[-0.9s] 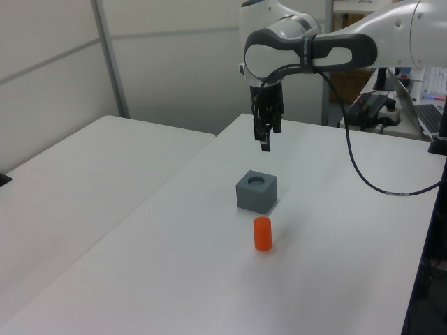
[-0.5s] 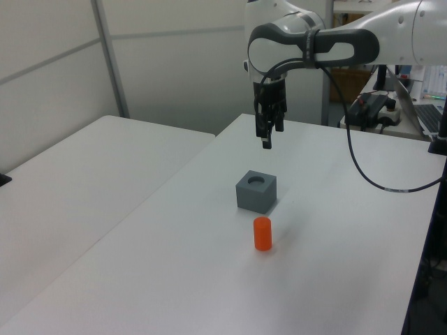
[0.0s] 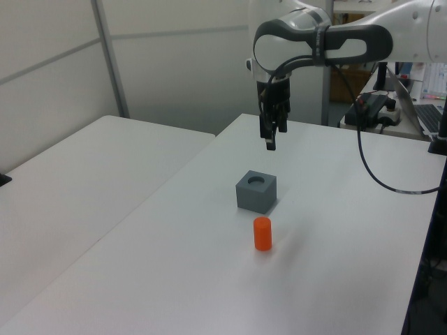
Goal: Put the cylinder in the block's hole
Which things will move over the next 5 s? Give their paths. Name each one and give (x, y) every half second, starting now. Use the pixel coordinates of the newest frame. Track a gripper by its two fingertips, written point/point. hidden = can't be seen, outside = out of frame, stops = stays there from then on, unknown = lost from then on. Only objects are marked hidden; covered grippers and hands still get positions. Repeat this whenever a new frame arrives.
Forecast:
orange cylinder: (263, 234) (263, 234) (263, 234) (263, 234) (262, 234) (259, 230) (253, 202) (253, 167) (255, 165) (257, 170) (255, 172)
gripper: (283, 133)/(272, 150) (286, 157)/(277, 176) (278, 188)/(271, 209) (271, 210)/(266, 232) (260, 218)/(256, 236) (257, 221)/(254, 233) (246, 187)/(240, 196) (255, 153)/(247, 161) (256, 153)/(248, 160) (259, 158)/(251, 166) (260, 158)/(250, 167)

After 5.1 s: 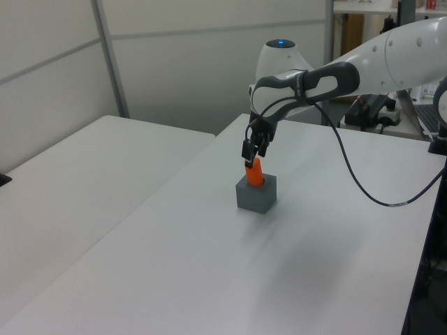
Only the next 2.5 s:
gripper: (261, 156)/(249, 167) (272, 131)/(257, 146) (274, 130)/(261, 146) (263, 139)/(246, 156) stops

